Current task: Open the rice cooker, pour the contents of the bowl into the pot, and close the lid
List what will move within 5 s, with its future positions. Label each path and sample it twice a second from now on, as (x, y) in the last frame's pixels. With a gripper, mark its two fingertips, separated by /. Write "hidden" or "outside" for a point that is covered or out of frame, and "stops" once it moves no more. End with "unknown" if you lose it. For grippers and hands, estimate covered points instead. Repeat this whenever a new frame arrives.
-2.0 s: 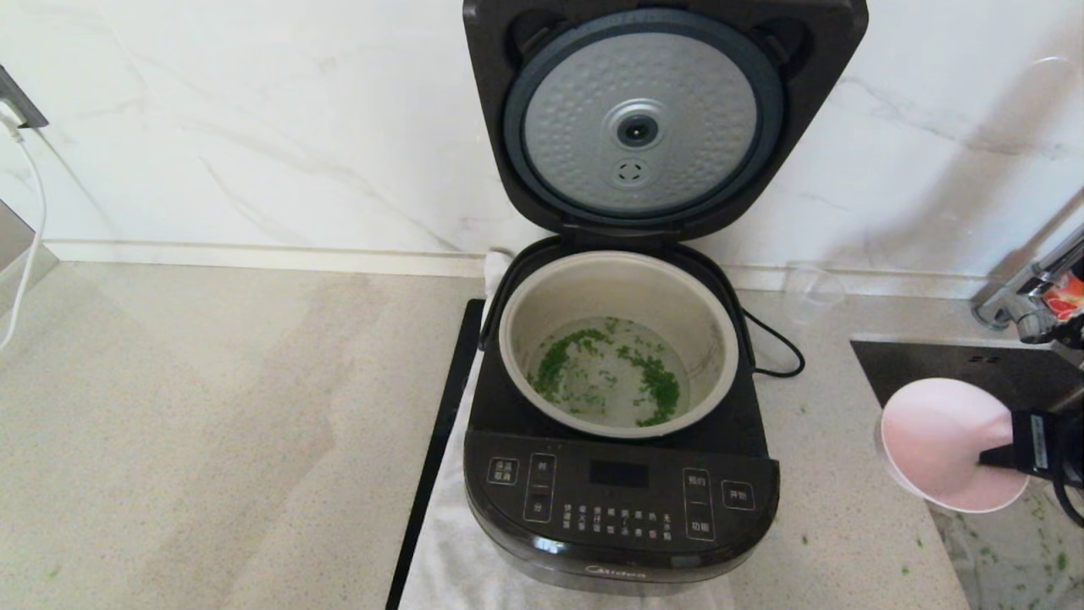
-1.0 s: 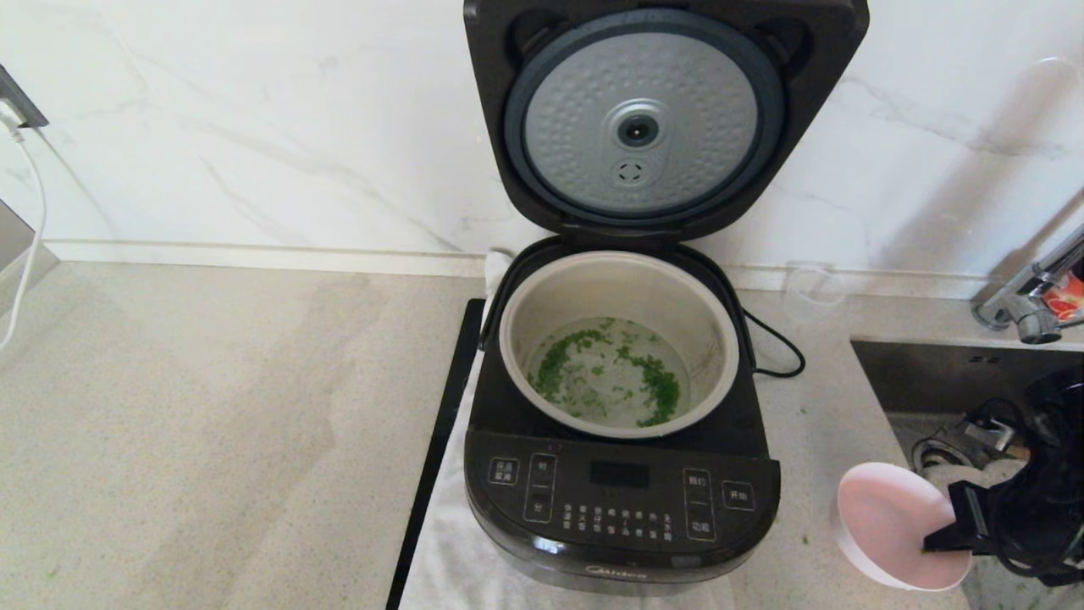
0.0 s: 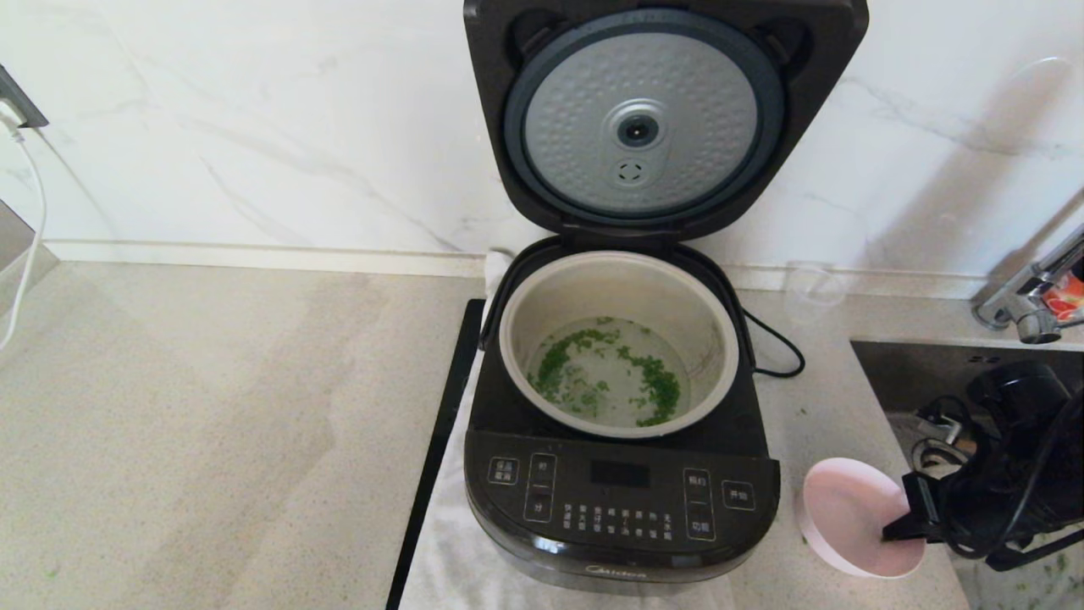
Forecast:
robot's right gripper: (887, 534)/(891, 536) (872, 503)/(921, 525) (964, 427)/(1003, 446) (1046, 410)/(1048, 410) outside outside outside outside outside outside outside

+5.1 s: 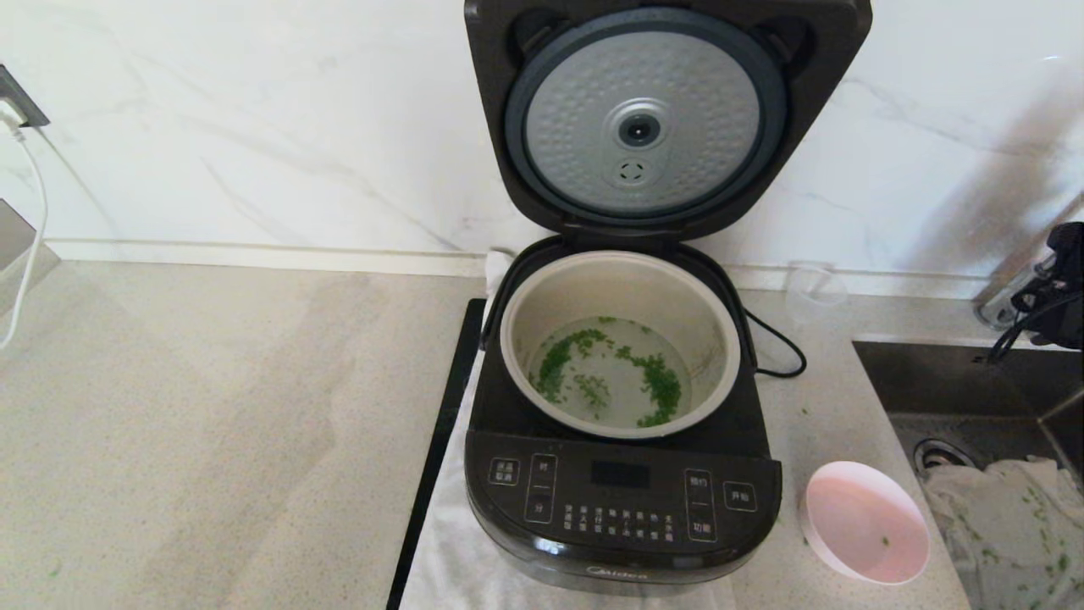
black rice cooker lid: (654, 102) (654, 102) (654, 102) (654, 102) (654, 102) (654, 102) (654, 103) (655, 118) (650, 207) (644, 282) (636, 304)
robot's right gripper: (1080, 315)/(1081, 316) (1056, 288)/(1058, 288) (1005, 157)/(1006, 158) (953, 42)/(953, 44) (881, 10)/(881, 12) (826, 20)/(826, 21) (805, 18)/(805, 20) (802, 43)/(801, 45) (768, 141)/(768, 143) (732, 260)/(733, 262) (710, 370)/(711, 371)

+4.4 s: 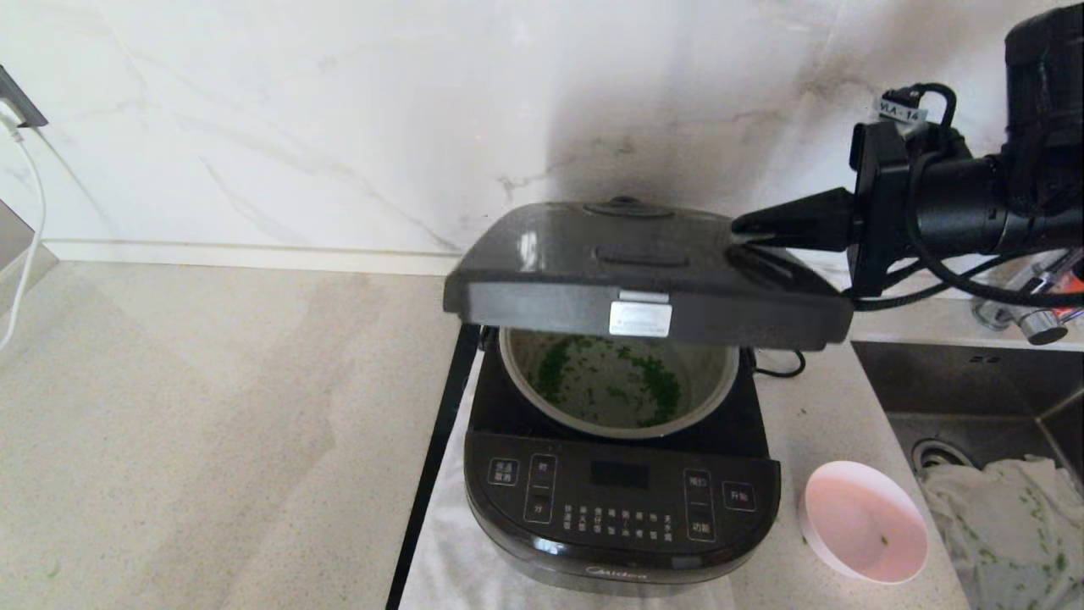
black rice cooker lid: (645, 278) (637, 299) (629, 321) (622, 341) stops
robot's right gripper: (737, 230)/(737, 232) (716, 356)/(717, 357) (691, 409)/(691, 410) (692, 417)/(693, 418) (739, 315)/(739, 316) (821, 234)/(822, 236) (900, 311)/(902, 312) (870, 519)/(872, 518) (830, 561)/(831, 560) (787, 575)/(788, 574) (771, 548)/(772, 548)

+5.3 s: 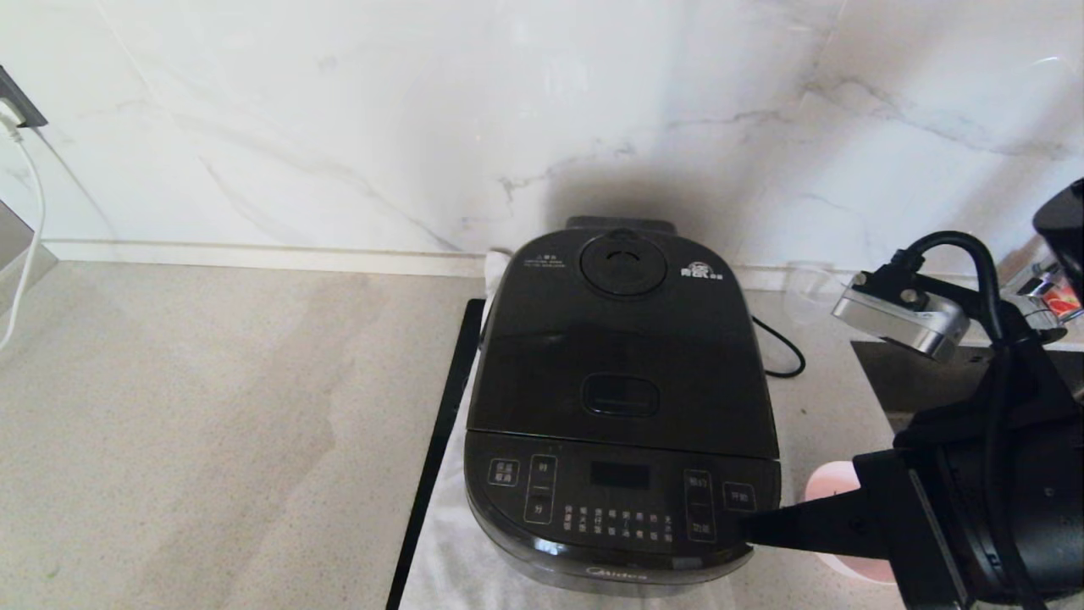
robot's right gripper: (750, 532)/(751, 532) (747, 554)/(749, 553) (745, 560)/(747, 559) (753, 557)/(755, 557) (767, 536)/(769, 536) (770, 523)/(772, 523) (762, 517)/(763, 517) (749, 511)/(751, 511) (739, 504)/(740, 505) (730, 500)/(731, 500) (727, 504)/(729, 504)

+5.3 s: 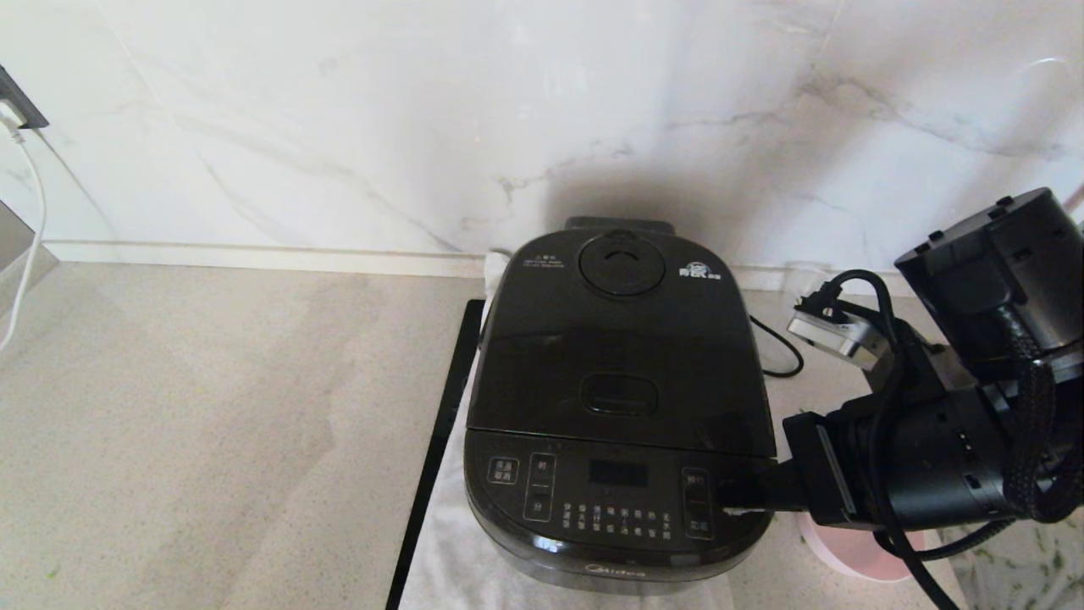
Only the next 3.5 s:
robot's right gripper: (728, 507)/(730, 507) (729, 507)/(731, 507) (733, 506)/(735, 507) (743, 480)/(744, 480) (841, 358)/(842, 359) outside outside outside

